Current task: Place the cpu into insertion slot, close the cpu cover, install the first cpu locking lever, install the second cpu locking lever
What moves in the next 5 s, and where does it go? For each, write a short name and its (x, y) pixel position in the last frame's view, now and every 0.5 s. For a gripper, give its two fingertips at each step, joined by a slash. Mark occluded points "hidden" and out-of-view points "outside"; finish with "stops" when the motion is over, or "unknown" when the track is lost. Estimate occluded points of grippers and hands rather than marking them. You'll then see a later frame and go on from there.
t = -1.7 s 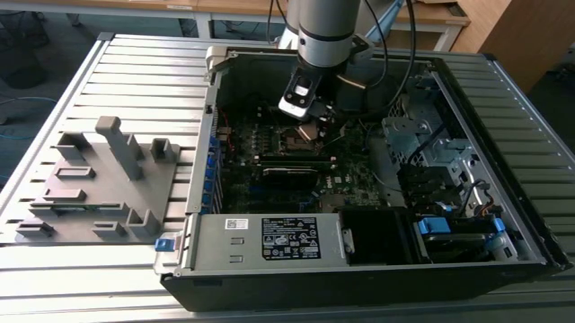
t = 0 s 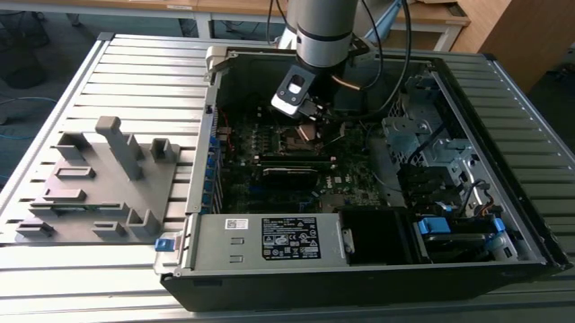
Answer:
gripper: (319, 140)/(309, 124) (315, 140)/(306, 125) (314, 142)/(307, 125) (314, 143)/(308, 126) (313, 144)/(309, 127) (312, 144)/(309, 127) (311, 143)/(308, 126) (309, 142)/(307, 125) (309, 141)/(306, 124) (308, 141)/(306, 124) (304, 141)/(301, 125)

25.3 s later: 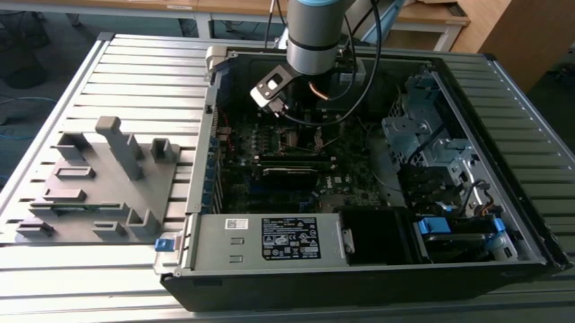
gripper: (303, 146)/(301, 127) (302, 144)/(301, 130) (302, 141)/(301, 134) (302, 138)/(301, 137) stops

